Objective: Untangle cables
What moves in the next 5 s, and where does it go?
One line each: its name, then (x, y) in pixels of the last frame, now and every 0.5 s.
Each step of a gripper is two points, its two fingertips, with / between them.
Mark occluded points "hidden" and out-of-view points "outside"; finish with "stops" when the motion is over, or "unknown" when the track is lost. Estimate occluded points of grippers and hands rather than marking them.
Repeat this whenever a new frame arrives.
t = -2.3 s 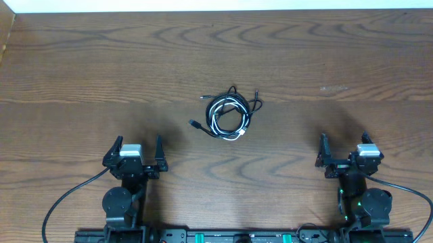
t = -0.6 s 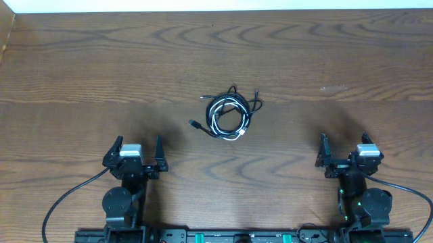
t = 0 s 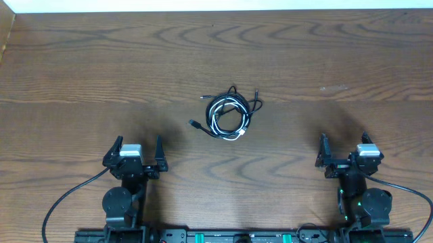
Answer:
robot's left gripper: (122, 137)/(159, 137) (122, 137)/(159, 137) (122, 137)/(158, 137) (114, 133)/(152, 132) (109, 115)/(151, 115) (155, 92)/(189, 97) (177, 92)/(206, 95) (194, 94)/(222, 103) (196, 99)/(217, 106) (201, 98)/(216, 103) (207, 101)/(219, 103)

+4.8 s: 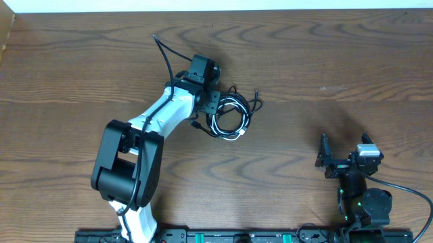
black cable: (229, 113) (230, 114) (225, 110) (217, 101) (230, 102) (248, 111) (248, 111) (248, 110) (248, 109) (248, 111) (249, 118)
white cable: (229, 119) (231, 119) (227, 114) (219, 102) (233, 102) (249, 111) (249, 111) (250, 111) (250, 111) (250, 112) (252, 117)
robot's left gripper: (204, 100)/(216, 103) (208, 108)/(218, 110) (212, 109)/(213, 110) (211, 85)/(212, 86) (237, 95)/(238, 95) (247, 100)/(248, 100) (250, 99)/(251, 99) (249, 97)/(250, 97) (248, 95)/(249, 95) (249, 95)/(250, 95) (257, 101)/(258, 101)
robot's right gripper: (324, 135)/(361, 134) (324, 135)/(361, 134) (324, 135)/(361, 134) (324, 135)/(362, 134) (306, 141)/(334, 135) (307, 139)/(325, 136) (286, 125)/(295, 122) (267, 124)/(271, 130) (253, 125)/(259, 124) (252, 119)/(259, 118) (247, 120)/(252, 119)

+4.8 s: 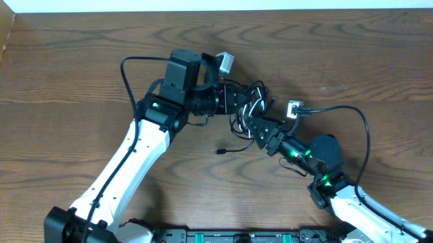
black cable: (248, 112) (250, 127) (251, 143) (251, 143) (251, 136) (265, 117) stops
white cable: (250, 112) (254, 124) (258, 136) (262, 129) (267, 112) (290, 91) (279, 118) stops
robot's left gripper: (252, 97)/(253, 98) (256, 100)/(257, 100) (217, 93)/(237, 91) (225, 101)/(252, 102) (233, 102)/(260, 109) (226, 100)/(254, 106) (216, 95)/(246, 101) (211, 96)/(241, 101) stops
robot's right gripper: (247, 120)/(254, 118) (248, 120)/(248, 120) (265, 112)/(265, 112) (274, 103)/(274, 103) (281, 63)/(281, 63) (335, 48)/(336, 48) (307, 87)/(325, 90) (277, 111)/(285, 110) (266, 121)/(270, 120) (263, 120)/(269, 118) (264, 119)/(264, 119)

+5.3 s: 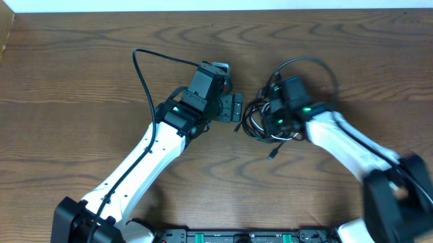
black cable: (267, 117) (268, 116) (275, 104) (279, 103) (274, 119) (268, 137) (270, 135) (270, 135) (270, 135) (270, 135) (260, 127)
white cable: (278, 118) (275, 103) (280, 86) (280, 91) (273, 104) (266, 119) (263, 117) stops
robot's left gripper: (211, 97)/(241, 102) (211, 97)/(241, 102) (211, 97)/(241, 102) (211, 97)/(241, 102) (211, 97)/(241, 102) (211, 97)/(241, 102) (211, 97)/(241, 102) (211, 97)/(241, 102) (176, 99)/(208, 97) (173, 101)/(204, 98) (172, 101)/(204, 98)
robot's right gripper: (265, 120)/(265, 120) (279, 85)/(279, 85) (303, 50)/(303, 50) (267, 89)/(267, 89) (284, 84)/(284, 84) (329, 39)/(329, 39) (308, 93)/(314, 93) (257, 108)/(266, 105) (245, 120)/(255, 115) (247, 115)/(247, 115) (257, 62)/(257, 62)

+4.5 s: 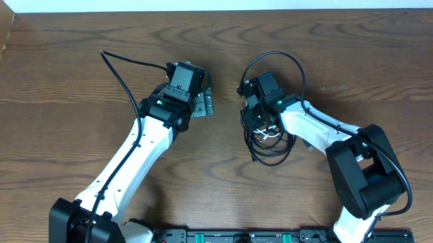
black cable: (270, 135) (260, 127) (251, 119) (244, 113) stops
white cable: (263, 119) (262, 117) (262, 115) (257, 114) (249, 116) (249, 116) (249, 116) (248, 115) (248, 110) (259, 102) (284, 98)
robot's left gripper: (173, 101)/(204, 98) (172, 101)/(204, 98) (172, 101)/(204, 98) (172, 101)/(204, 98) (172, 101)/(204, 98) (172, 101)/(204, 98) (164, 103)/(195, 98) (161, 104)/(192, 99) (161, 104)/(192, 99) (161, 104)/(192, 99) (189, 102)/(219, 97)
robot's right gripper: (247, 115)/(247, 115) (257, 62)/(257, 62) (275, 62)/(275, 62) (291, 103)/(305, 99) (263, 84)/(278, 81) (231, 125)/(250, 117) (228, 132)/(241, 125) (228, 122)/(238, 117) (234, 119)/(234, 119) (312, 61)/(312, 61) (360, 78)/(360, 78)

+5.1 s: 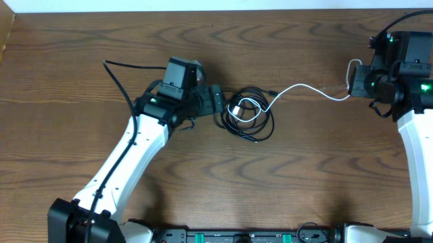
black cable: (244, 113) (244, 113) (244, 113) (244, 113) (244, 113) (244, 113) (244, 113) (244, 113) (244, 113) (236, 105) (243, 121)
robot's left gripper: (196, 103)/(225, 97) (232, 118)/(252, 102) (236, 121)/(248, 106) (236, 123)/(246, 111) (235, 121)/(244, 110) (239, 120)/(246, 112) (237, 118)/(243, 112) (237, 120)/(242, 114) (239, 117)/(240, 116) (237, 88)/(238, 87) (241, 109)/(243, 109)

